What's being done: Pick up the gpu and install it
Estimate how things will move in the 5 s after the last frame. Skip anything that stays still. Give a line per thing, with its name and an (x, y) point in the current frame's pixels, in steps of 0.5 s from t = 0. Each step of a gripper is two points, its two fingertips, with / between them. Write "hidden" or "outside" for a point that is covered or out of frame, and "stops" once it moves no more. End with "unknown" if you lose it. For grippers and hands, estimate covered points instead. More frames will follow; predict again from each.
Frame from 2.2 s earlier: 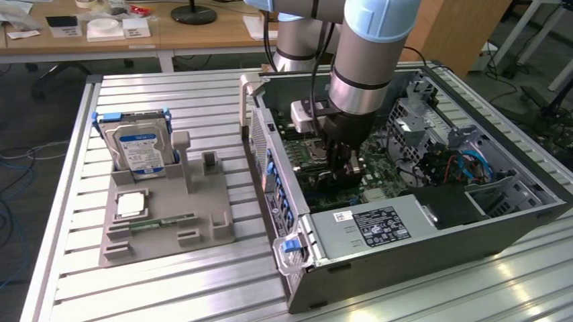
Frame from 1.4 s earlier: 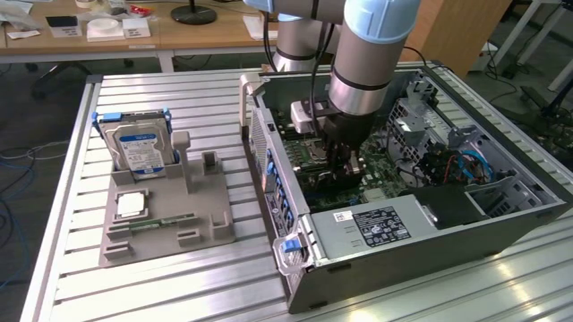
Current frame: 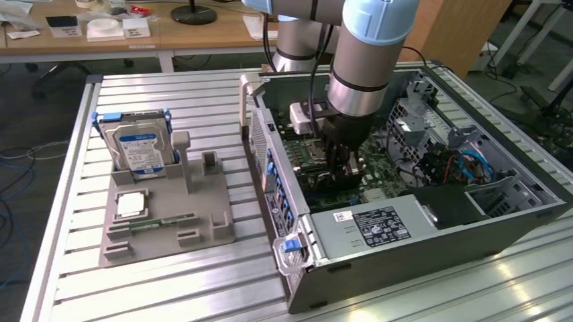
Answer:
gripper: (329, 176)/(331, 183) (328, 176)/(331, 183) (328, 176)/(331, 183) (328, 176)/(331, 183) (328, 174)/(332, 185) (326, 170)/(334, 189) (326, 169)/(334, 189) (326, 168)/(335, 189) (327, 166)/(336, 186) (328, 163)/(337, 183) (329, 159)/(338, 179)

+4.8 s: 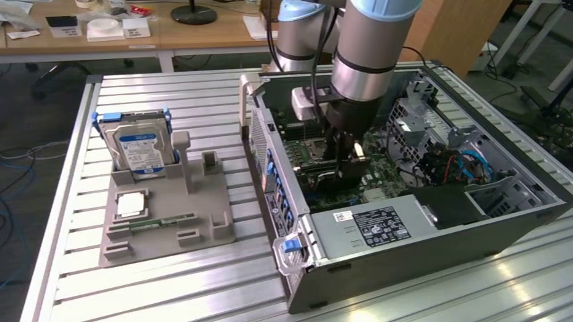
gripper: (329, 160)/(338, 181) (330, 155)/(340, 176) (331, 152)/(341, 172) (331, 152)/(341, 172) (332, 152)/(341, 172) (332, 152)/(341, 172) (332, 152)/(341, 172) (333, 157)/(338, 168) (335, 161)/(336, 164) stops

